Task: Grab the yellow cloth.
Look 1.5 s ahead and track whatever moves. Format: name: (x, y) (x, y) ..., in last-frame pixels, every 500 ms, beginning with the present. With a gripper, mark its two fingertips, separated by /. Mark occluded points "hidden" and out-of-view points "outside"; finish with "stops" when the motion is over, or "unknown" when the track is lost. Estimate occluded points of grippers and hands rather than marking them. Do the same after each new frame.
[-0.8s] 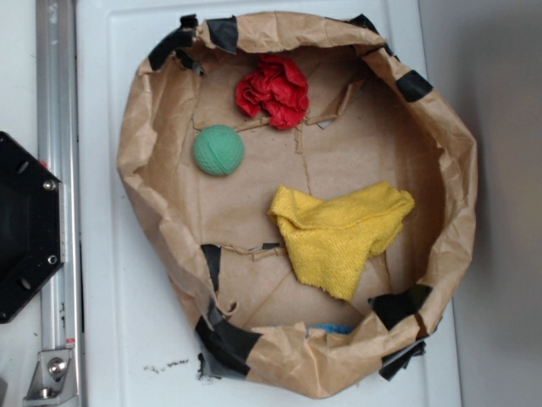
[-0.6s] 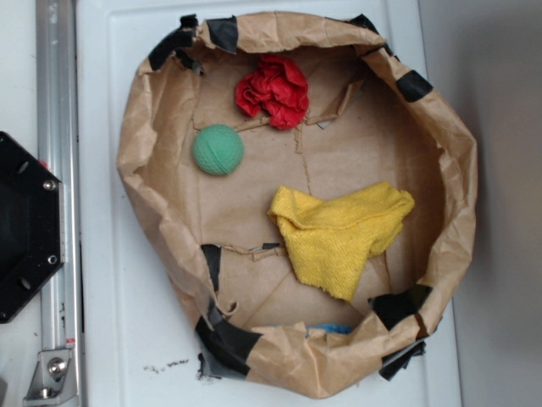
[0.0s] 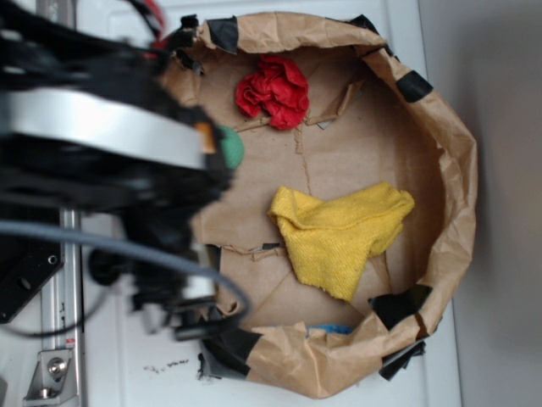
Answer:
yellow cloth: (339, 235) (339, 235) (335, 228) (329, 213)
blue sponge: (310, 338) (310, 338) (306, 330) (304, 326)
black robot gripper: (106, 216)/(182, 212) (261, 230)/(341, 213) (313, 225)/(355, 215) (324, 205)/(345, 201)

